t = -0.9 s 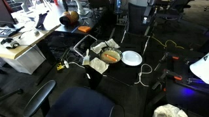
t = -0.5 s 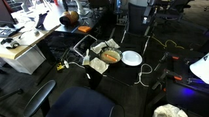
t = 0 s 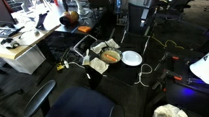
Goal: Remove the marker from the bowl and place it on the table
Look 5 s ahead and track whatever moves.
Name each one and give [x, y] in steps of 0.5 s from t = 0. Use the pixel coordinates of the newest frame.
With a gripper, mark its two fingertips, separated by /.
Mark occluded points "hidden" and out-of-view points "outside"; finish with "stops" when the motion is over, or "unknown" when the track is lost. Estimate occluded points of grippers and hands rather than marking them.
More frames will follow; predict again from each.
orange marker: [111, 58] [111, 58] [111, 58] [111, 58] [111, 58] [111, 58] [111, 58] [111, 57] [112, 56] [111, 51] [116, 39]
gripper: [144, 24]/[142, 26] [132, 30]/[128, 34] [123, 38]/[117, 43] [119, 47]/[114, 53] [116, 49]/[110, 55] [114, 51]/[109, 57] [113, 52]/[108, 58] [112, 55]/[110, 58] [112, 56]/[110, 57] [110, 50]/[109, 51] [116, 39]/[115, 40]

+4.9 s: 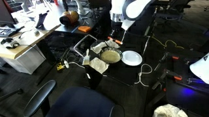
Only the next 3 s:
orange marker: [115, 40] [124, 32] [127, 36] [127, 41] [126, 44] [126, 46] [125, 46]
gripper: [115, 40]/[114, 41] [124, 32]/[123, 33] [127, 36]/[127, 37] [127, 41]/[127, 42] [126, 44]/[126, 45] [126, 45]/[125, 46] [125, 45]/[124, 46]

